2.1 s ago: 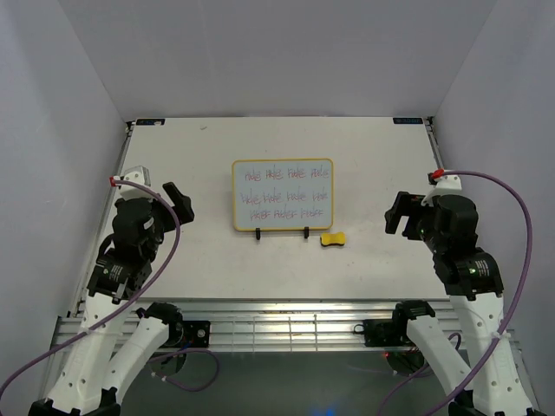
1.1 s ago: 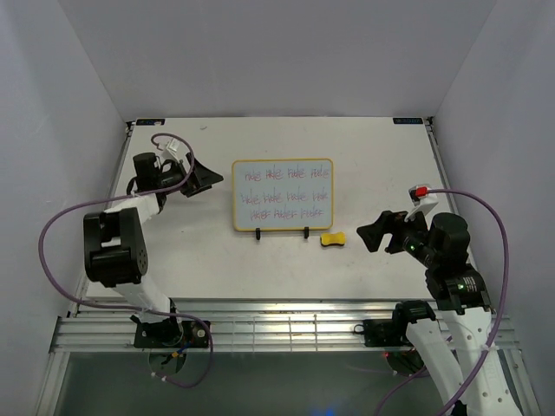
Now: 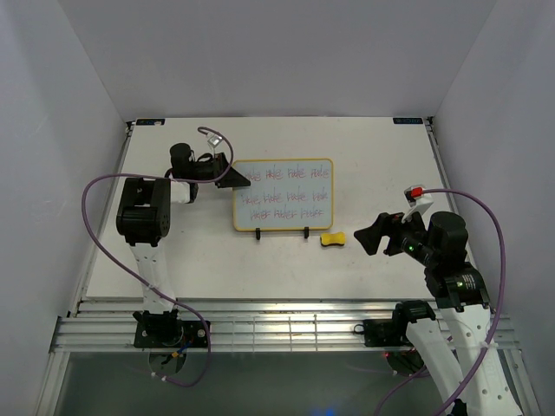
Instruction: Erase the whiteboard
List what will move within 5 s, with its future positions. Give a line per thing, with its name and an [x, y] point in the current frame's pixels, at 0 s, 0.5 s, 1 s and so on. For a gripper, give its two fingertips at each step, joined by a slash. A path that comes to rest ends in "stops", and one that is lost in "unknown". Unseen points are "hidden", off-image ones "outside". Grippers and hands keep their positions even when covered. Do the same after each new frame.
yellow-framed whiteboard: [283, 195] [283, 195] [284, 194] [283, 188] [283, 170] [270, 162] [254, 156] [246, 167] [238, 175] stops
robot's left gripper: [250, 183]/[250, 183] [250, 186]/[250, 185] [251, 186]/[250, 186] [251, 183]/[250, 183] [250, 170]/[250, 170] [241, 141]/[241, 141] [223, 151]/[224, 151] [218, 167]/[219, 166] [212, 173]/[213, 173] stops
robot's right gripper: [355, 232]/[378, 227] [355, 232]/[378, 227] [355, 232]/[378, 227] [355, 232]/[378, 227] [353, 231]/[376, 227] [345, 220]/[366, 221] [321, 237]/[341, 224] [326, 245]/[338, 222] [327, 244]/[334, 226] [330, 243]/[334, 232] [330, 239]/[333, 231]

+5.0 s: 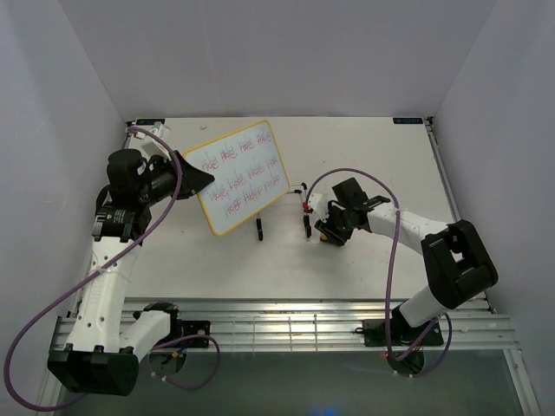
yellow-framed whiteboard: [236, 178] [250, 190] [271, 224] [276, 233] [278, 236] stops
yellow and black eraser: [331, 237] [345, 211] [324, 201] [284, 205] [246, 210] [247, 214] [255, 217] [250, 213] [291, 210] [273, 214] [272, 208]
robot's left gripper: [211, 176]/[212, 176] [222, 185]/[222, 185] [242, 216]/[242, 216] [249, 225]/[250, 225] [250, 227]/[251, 227] [250, 226]/[251, 226] [250, 227]/[250, 227] [248, 226]/[249, 227] [249, 228]/[250, 228] stops
robot's right gripper: [330, 240]/[333, 232] [342, 215]/[348, 207] [326, 204]/[333, 198] [267, 222]/[273, 214] [245, 215]/[253, 207] [244, 214]/[252, 206] [265, 219]/[273, 212] [239, 215]/[247, 207] [293, 207]/[302, 204] [266, 217]/[274, 213] [280, 205]/[288, 202]

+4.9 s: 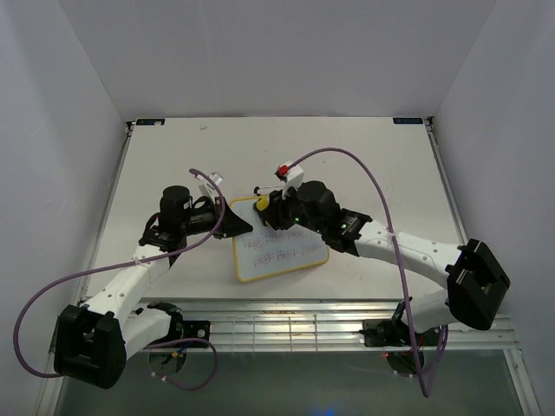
yellow and black eraser: [265, 210] [302, 203] [272, 207] [321, 215] [318, 211] [291, 233] [316, 232] [331, 230] [323, 221] [330, 217] [278, 222]
robot's right gripper: [262, 212]/[270, 207] [298, 204]/[306, 202] [270, 208]/[276, 204] [325, 218]/[333, 216] [319, 202]/[326, 200] [291, 234]/[297, 230] [287, 232]/[294, 229] [329, 231]/[336, 230] [316, 221]/[323, 219] [331, 215]/[338, 215] [279, 223]/[285, 219]

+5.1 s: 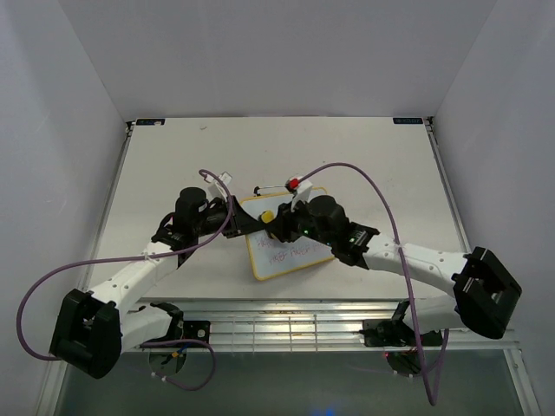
yellow and black eraser: [269, 223] [270, 223] [273, 224] [278, 226] [275, 234] [275, 236] [273, 240] [264, 244] [264, 241] [276, 232] [275, 236]
robot's right gripper: [267, 226]/[274, 221] [267, 226]/[274, 222] [270, 228]/[278, 225] [275, 229]/[283, 226] [271, 238]/[279, 234] [271, 239]/[279, 237] [270, 244]/[279, 241] [254, 251]/[262, 246] [269, 238]/[277, 235] [274, 233]/[282, 230] [271, 238]/[279, 234]

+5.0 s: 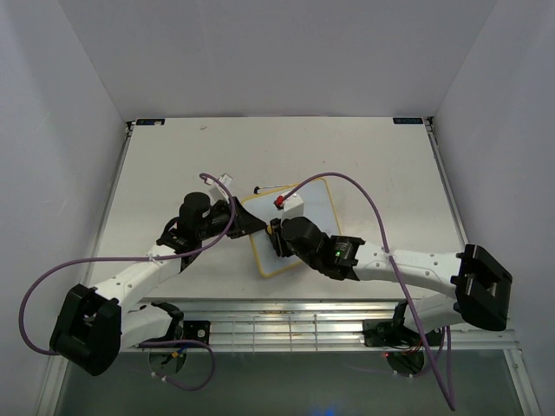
yellow-framed whiteboard: [291, 227] [291, 227] [290, 226] [290, 226] [293, 229] [298, 236] [301, 240] [302, 237] stops
yellow and black eraser: [275, 236] [275, 237] [272, 237] [261, 243] [261, 250] [280, 253] [291, 257] [308, 249] [302, 257] [270, 263] [318, 243]
robot's left gripper: [266, 224]/[267, 224] [265, 225]/[266, 224] [265, 224]/[266, 224] [264, 225]/[265, 225] [265, 225]/[265, 225] [274, 235]/[275, 234] stops
robot's right gripper: [271, 238]/[279, 234] [270, 239]/[278, 235] [267, 240]/[275, 236] [260, 245]/[268, 240] [248, 251]/[255, 246] [293, 257]/[301, 253] [279, 263]/[286, 258] [315, 248]/[323, 246] [293, 264]/[300, 259] [264, 267]/[271, 262] [331, 237]/[338, 236]

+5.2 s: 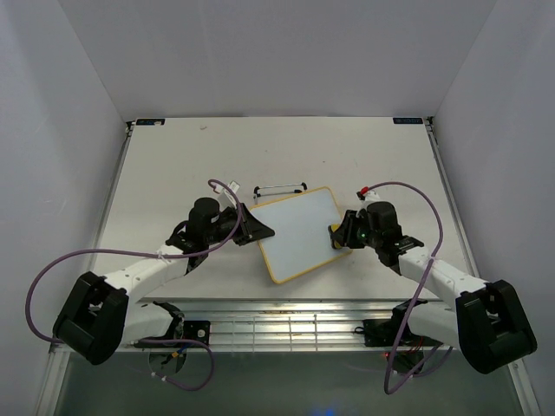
yellow-framed whiteboard: [300, 235] [300, 235] [301, 236] [303, 240] [303, 242] [303, 236] [299, 230] [289, 219] [293, 182] [291, 175] [286, 178]
yellow and black eraser: [336, 236] [342, 239] [304, 254] [266, 272] [281, 254] [343, 220] [389, 198] stops
robot's left gripper: [274, 232]/[274, 232] [273, 233]/[274, 233] [273, 233]/[274, 233] [274, 234]/[274, 234] [276, 238]/[277, 237] [276, 235]/[276, 234] [266, 232]/[267, 232] [261, 223]/[262, 223] [258, 167]/[259, 168] [254, 171]/[255, 172] [252, 173]/[253, 174]
robot's right gripper: [333, 235]/[340, 235] [343, 238]/[350, 238] [296, 254]/[302, 251] [257, 275]/[262, 270] [273, 263]/[278, 257] [381, 183]/[390, 184] [385, 194]/[394, 195] [382, 196]/[398, 198] [378, 185]/[406, 187] [364, 197]/[391, 196] [358, 200]/[384, 197]

